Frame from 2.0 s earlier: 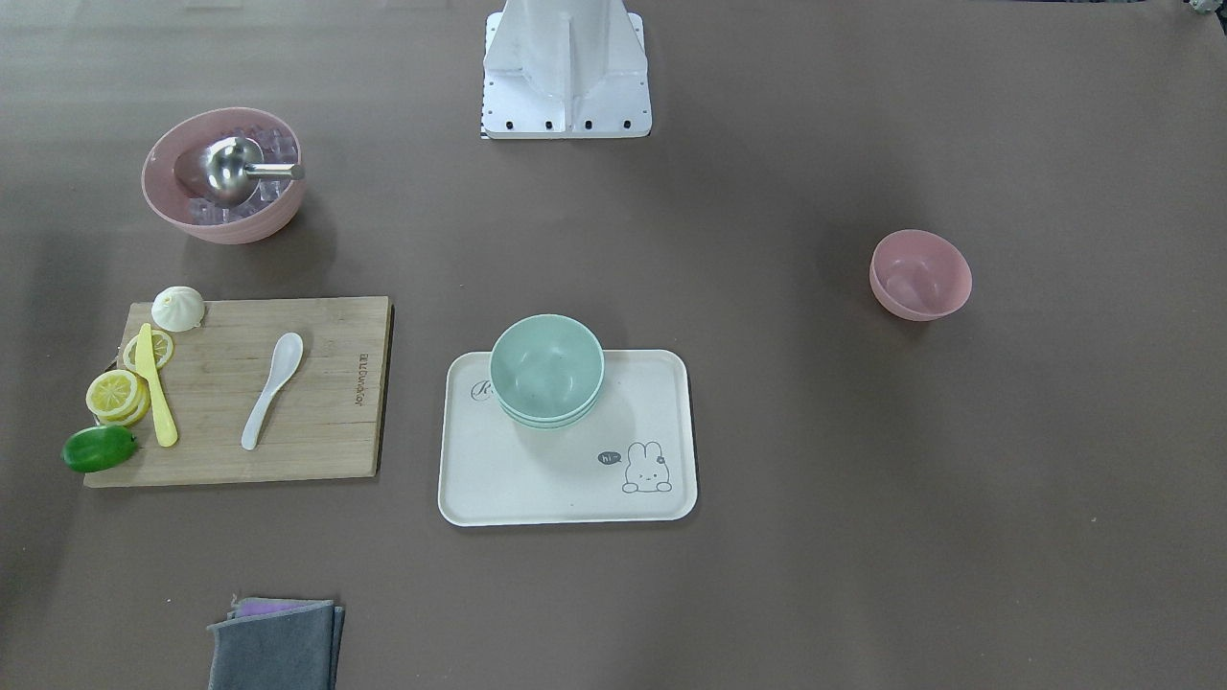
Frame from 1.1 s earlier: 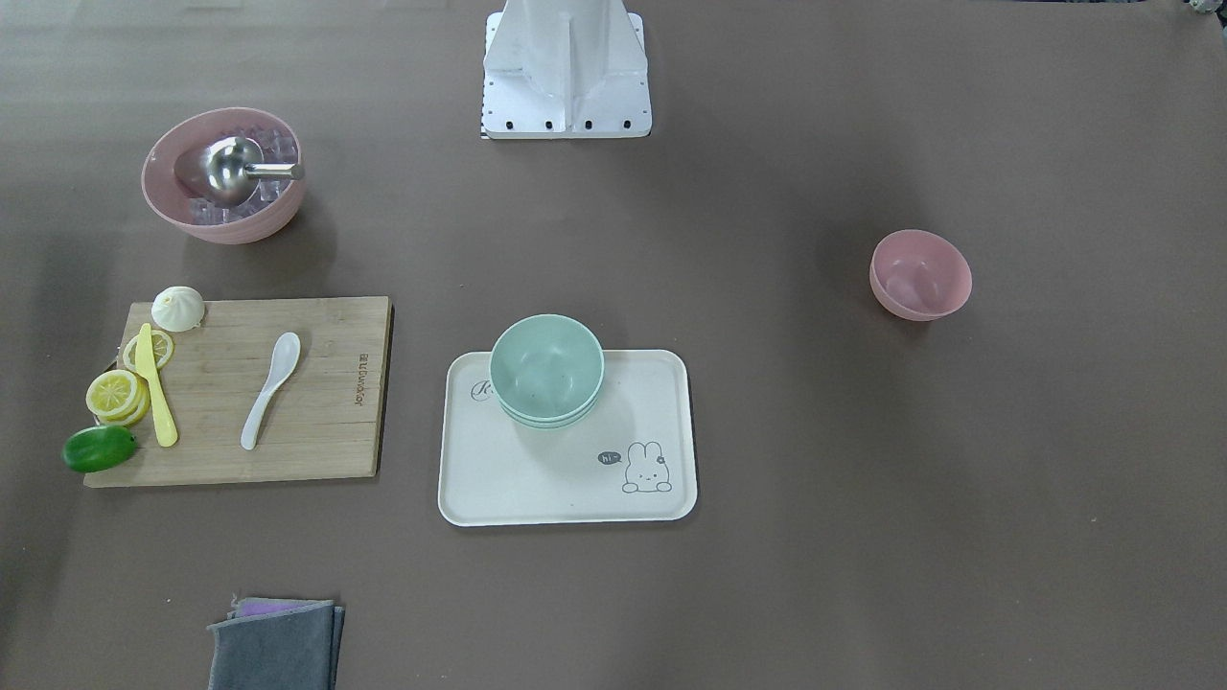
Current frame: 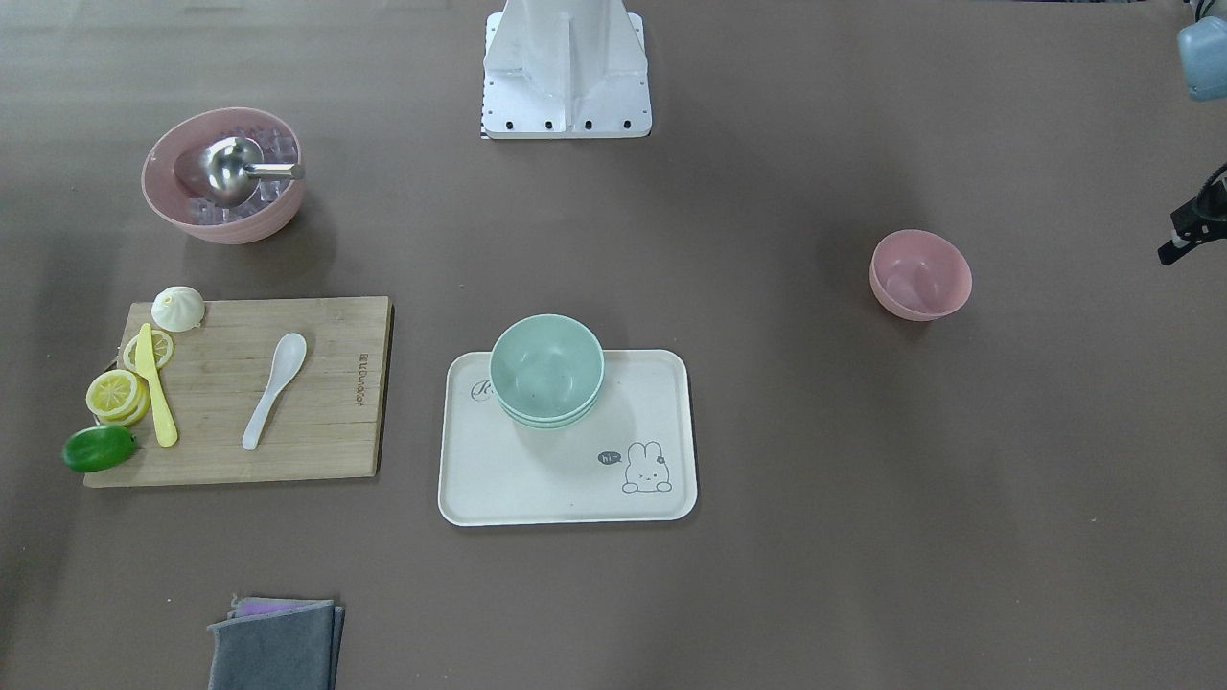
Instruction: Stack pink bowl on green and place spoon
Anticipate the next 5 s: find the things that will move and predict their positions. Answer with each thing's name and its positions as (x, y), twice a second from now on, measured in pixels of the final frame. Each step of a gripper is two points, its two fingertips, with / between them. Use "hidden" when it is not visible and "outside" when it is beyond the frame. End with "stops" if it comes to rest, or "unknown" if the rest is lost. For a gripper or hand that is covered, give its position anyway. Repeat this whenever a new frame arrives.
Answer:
small pink bowl: (920, 274) (920, 274) (920, 274) (908, 276) (881, 280) (854, 284) (757, 294) (620, 308) (533, 322) (534, 338) (539, 348)
robot's left gripper: outside/(1166, 259) (1184, 279)/(1111, 263) (1067, 278)/(1003, 262) (1003, 274)/(945, 255) (983, 283)/(938, 266) (932, 285)/(929, 284) (759, 308)/(756, 308) (618, 320)/(615, 319) (587, 320)/(584, 319) (589, 331)/(586, 331) (600, 341)/(571, 336)
robot's right gripper: outside outside outside (13, 410)/outside (28, 410)/outside (38, 411)/outside (156, 397)/(78, 405) (249, 374)/(177, 375) (276, 368)/(204, 369) (279, 369)/(207, 369) (292, 366)/(222, 365)

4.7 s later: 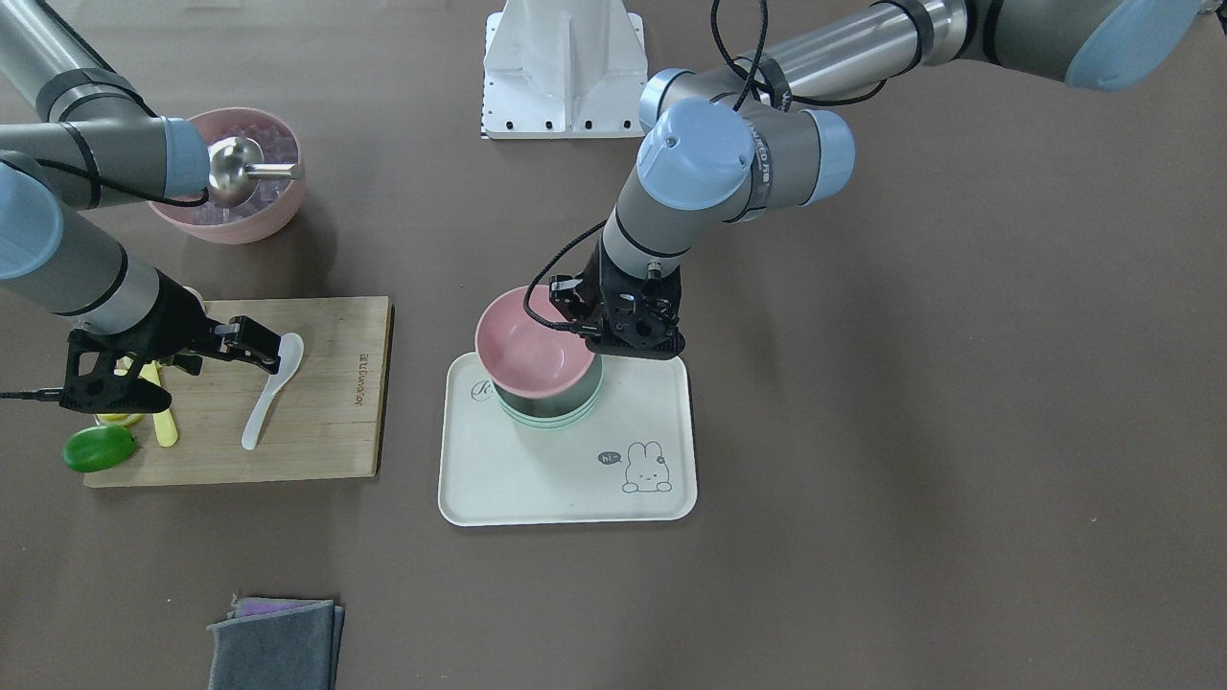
white spoon: (274, 385) (274, 385) (274, 385) (283, 386) (295, 387) (343, 388) (431, 389) (519, 391) stops
robot's left gripper: (593, 333)/(585, 332) (614, 340)/(568, 331) (676, 329)/(598, 312) (686, 323)/(608, 305) (691, 319)/(613, 300) (768, 307)/(694, 289) (896, 315)/(827, 295) (912, 317)/(845, 299) (989, 318)/(923, 304) (1207, 307)/(1127, 294) outside/(1155, 287)
robot's right gripper: (280, 369)/(208, 370) (297, 368)/(228, 364) (295, 387)/(238, 380) (295, 395)/(250, 388) (282, 395)/(278, 394) (379, 388)/(374, 388) (523, 378)/(518, 377) (488, 388)/(463, 381) (175, 414)/(105, 402) outside outside

